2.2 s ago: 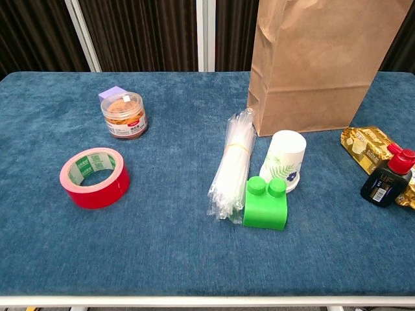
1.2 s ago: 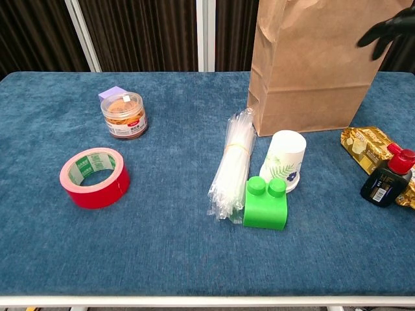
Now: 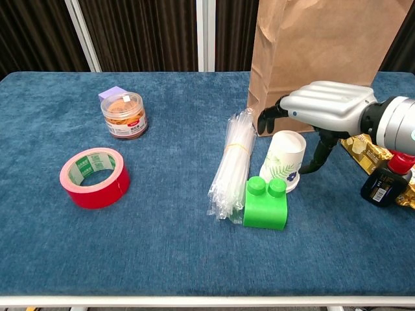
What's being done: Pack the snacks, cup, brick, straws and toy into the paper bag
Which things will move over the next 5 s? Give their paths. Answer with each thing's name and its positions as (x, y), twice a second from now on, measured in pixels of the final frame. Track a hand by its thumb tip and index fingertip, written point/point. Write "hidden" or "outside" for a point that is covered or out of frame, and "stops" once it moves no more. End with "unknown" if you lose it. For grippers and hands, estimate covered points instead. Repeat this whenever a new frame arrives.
white paper cup with leaf print: (283, 161) (290, 156) (277, 79) hidden hidden hidden hidden hidden hidden hidden hidden
five-fingered robot hand: (300, 171)/(261, 132) (300, 167)/(276, 139) (286, 93)/(264, 56) outside outside outside outside outside (379, 78)/(342, 18) (340, 131)/(305, 77) (301, 191)/(269, 143)

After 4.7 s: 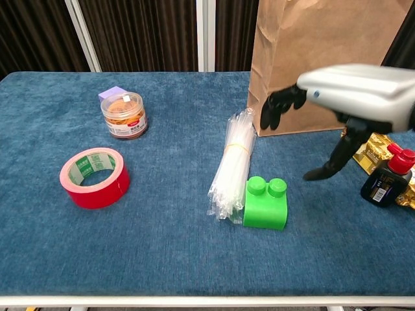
green toy brick: (265, 203) (265, 203) (265, 204) (264, 204) (266, 161) (274, 42) hidden hidden hidden hidden hidden
five-fingered robot hand: (305, 177)/(273, 128) (297, 203)/(265, 156) (287, 222)/(256, 177) (278, 226)/(249, 181) (278, 186)/(253, 134) (286, 69)/(264, 25) outside outside outside outside outside

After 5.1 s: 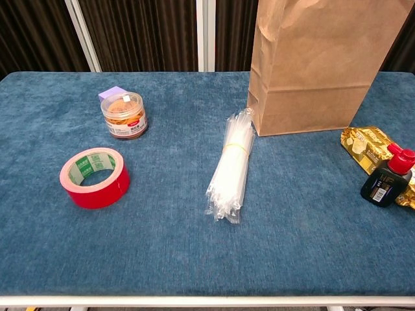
bundle of clear straws: (231, 167) (231, 167) (231, 167) (231, 167) (231, 167) (231, 167) (234, 167) (228, 152) (191, 80) (163, 9) hidden
five-fingered robot hand: outside outside (401, 23)/(386, 0) (314, 143)/(263, 93) (272, 163)/(220, 133) (260, 176)/(213, 147) (253, 175)/(223, 154) (241, 161)/(220, 143) (210, 93)/(191, 65) outside outside

